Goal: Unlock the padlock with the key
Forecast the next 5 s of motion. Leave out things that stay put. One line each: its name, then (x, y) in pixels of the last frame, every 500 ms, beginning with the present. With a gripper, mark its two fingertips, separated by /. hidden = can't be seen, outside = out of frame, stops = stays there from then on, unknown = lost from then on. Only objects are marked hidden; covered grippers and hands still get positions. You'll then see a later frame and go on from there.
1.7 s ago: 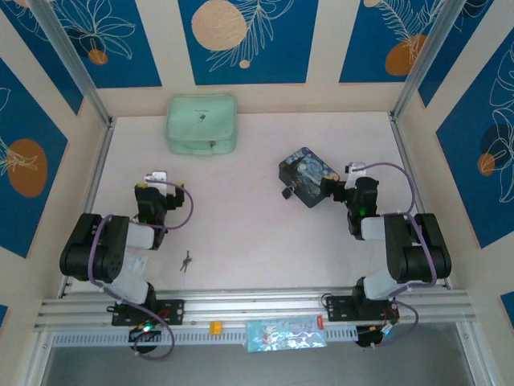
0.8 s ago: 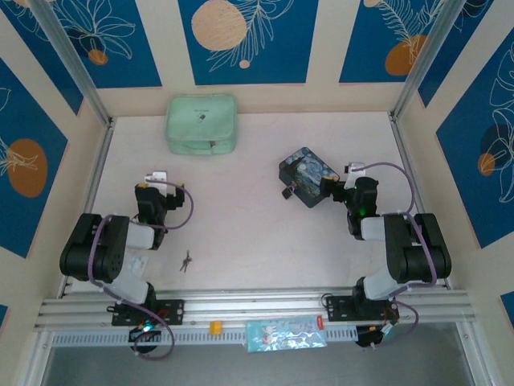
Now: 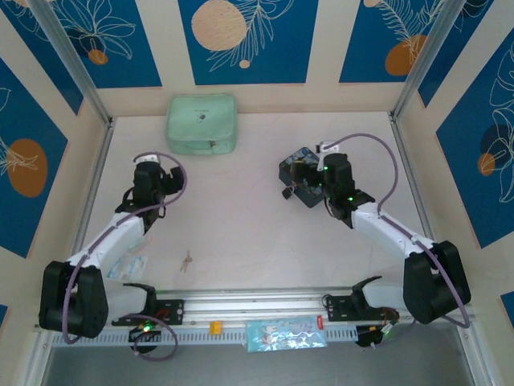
small metal keys on a ring: (186, 261) (186, 261) hidden hidden hidden (211, 249) (212, 249) (212, 249) (212, 249) (212, 249) hidden
robot's left gripper: (152, 178)/(176, 171) (173, 236)/(192, 231) (181, 263)/(195, 260) (192, 257)/(200, 256) (210, 249)/(223, 247) (173, 227)/(190, 214) (165, 217)/(178, 203) stops
robot's right gripper: (300, 163)/(328, 162) (276, 188)/(304, 186) (268, 186)/(296, 182) (269, 187)/(296, 183) (270, 190)/(297, 186) (223, 229)/(248, 219) (210, 245)/(230, 235) (228, 247)/(241, 240) (218, 243)/(238, 231) (214, 247)/(227, 239) (237, 240)/(238, 239)

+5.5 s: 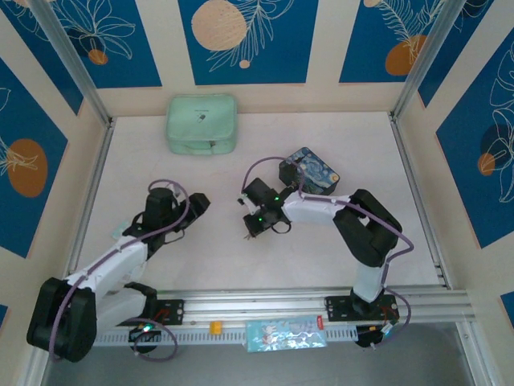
small metal keys on a ring: (251, 235) (251, 230) (258, 233) hidden hidden (263, 232) (262, 232) hidden hidden hidden hidden
robot's left gripper: (196, 211)/(207, 201) (213, 216)/(224, 205) (215, 210)/(225, 199) (212, 209)/(223, 198) (209, 208)/(220, 196) (210, 207)/(221, 196) (222, 211)/(233, 201) (226, 212)/(235, 202) (222, 213)/(233, 203) stops
robot's right gripper: (252, 227)/(252, 227) (250, 222)/(250, 222) (258, 235)/(272, 233) (261, 235)/(273, 232) (262, 233)/(263, 233) (267, 227)/(268, 227) (266, 224)/(266, 224) (265, 224)/(268, 223) (263, 230)/(271, 228) (263, 230)/(271, 228) (266, 228)/(268, 227)

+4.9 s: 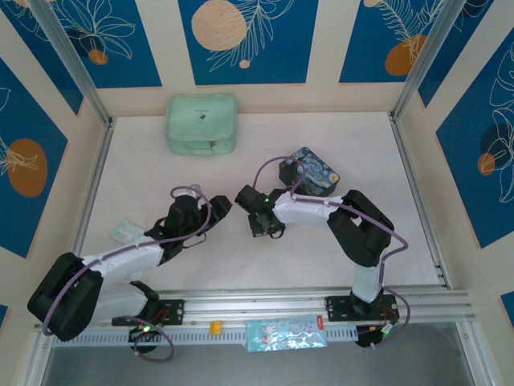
small metal keys on a ring: hidden hidden (256, 214) (261, 200) (264, 190) (264, 185) (263, 183) (260, 180) (263, 181) (265, 189) (263, 188)
robot's left gripper: (219, 212)/(230, 202) (220, 210)/(231, 201) (228, 209)/(237, 199) (235, 202)/(243, 194) (257, 195)/(263, 186) (262, 194)/(266, 183) (262, 193)/(265, 182) (259, 192)/(263, 182) (258, 194)/(262, 185) (259, 192)/(261, 186) (260, 191)/(261, 190)
robot's right gripper: (266, 228)/(268, 228) (268, 220)/(269, 220) (262, 214)/(262, 214) (269, 198)/(269, 198) (271, 186)/(271, 186) (266, 180)/(266, 180) (264, 181)/(264, 181) (263, 180)/(263, 180) (268, 181)/(268, 181) stops

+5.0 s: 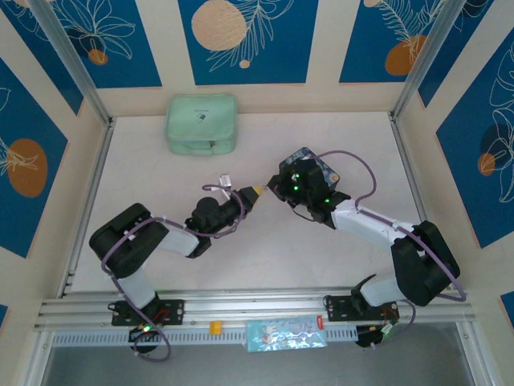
small metal keys on a ring: (263, 188) (259, 187) (263, 187) (263, 193) (262, 200) (260, 202) (254, 202) (252, 197) (249, 193) hidden hidden
robot's left gripper: (260, 191)/(261, 190) (256, 191)/(256, 191) (259, 185)/(259, 185) (255, 198)/(255, 198) (255, 200)/(255, 200) (255, 198)/(255, 198) (233, 186)/(242, 181) (238, 182)/(246, 174) (241, 183)/(247, 174) (239, 180)/(243, 170) (233, 186)/(238, 176)
robot's right gripper: (270, 183)/(270, 183) (269, 176)/(280, 182) (287, 172)/(296, 173) (269, 185)/(272, 185) (261, 196)/(263, 195) (259, 196)/(259, 196) (260, 197)/(260, 197) (254, 192)/(254, 192) (255, 187)/(255, 187) (241, 192)/(241, 192) (229, 190)/(229, 190)

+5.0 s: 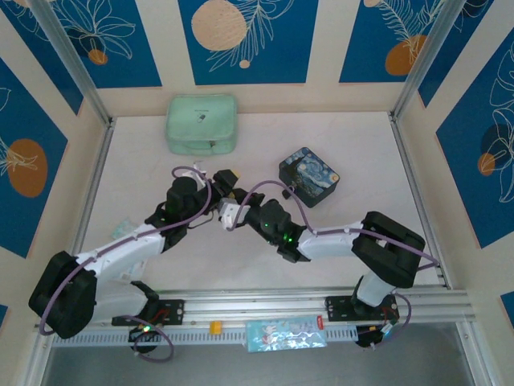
blue Starry Night tin box: (309, 177) (309, 177) (309, 177) (309, 177) (309, 177) (309, 177) (309, 177) (308, 176) (292, 175) (255, 175) (243, 176)
small black padlock: (288, 192) (288, 192) (288, 192) (288, 192) (288, 192) hidden (288, 192) (288, 192) (277, 193) (250, 196) (242, 198)
robot's left gripper: (233, 186)/(239, 176) (227, 182)/(231, 171) (229, 183)/(232, 174) (230, 184)/(233, 176) (231, 181)/(231, 181) (224, 179)/(224, 179) (233, 166)/(233, 166) (235, 167)/(235, 167) (232, 170)/(232, 170) stops
robot's right gripper: (229, 190)/(229, 190) (235, 189)/(235, 189) (239, 188)/(239, 188) (238, 190)/(238, 190) (237, 189)/(237, 188) (253, 181)/(270, 165) (325, 171)/(347, 184) (321, 180)/(341, 195) (308, 167)/(328, 178) (263, 171)/(282, 170) (247, 170)/(263, 165)

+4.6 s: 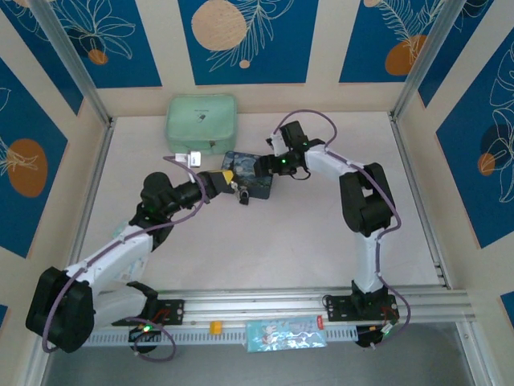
small metal keys on a ring: (234, 186) (238, 184) (241, 182) (241, 179) (240, 178) (242, 179) (249, 182) (256, 185) (264, 189) (270, 192) (274, 193)
blue Starry Night tin box: (247, 175) (242, 176) (236, 177) stops
robot's left gripper: (231, 172)/(231, 172) (230, 173)/(230, 173) (237, 167)/(237, 167) (239, 163)/(239, 163) (240, 163)/(240, 163) (241, 164)/(241, 164) (226, 163)/(233, 162) (202, 188)/(218, 180) (224, 213)/(240, 209) (232, 203)/(243, 200) (238, 198)/(243, 196)
robot's right gripper: (258, 173)/(276, 171) (247, 164)/(264, 159) (259, 169)/(272, 164) (246, 177)/(250, 175) (243, 174)/(246, 172) (241, 175)/(242, 174) (244, 175)/(244, 175) (255, 179)/(255, 179) (269, 188)/(269, 188) (272, 190)/(272, 190) (274, 188)/(275, 188)

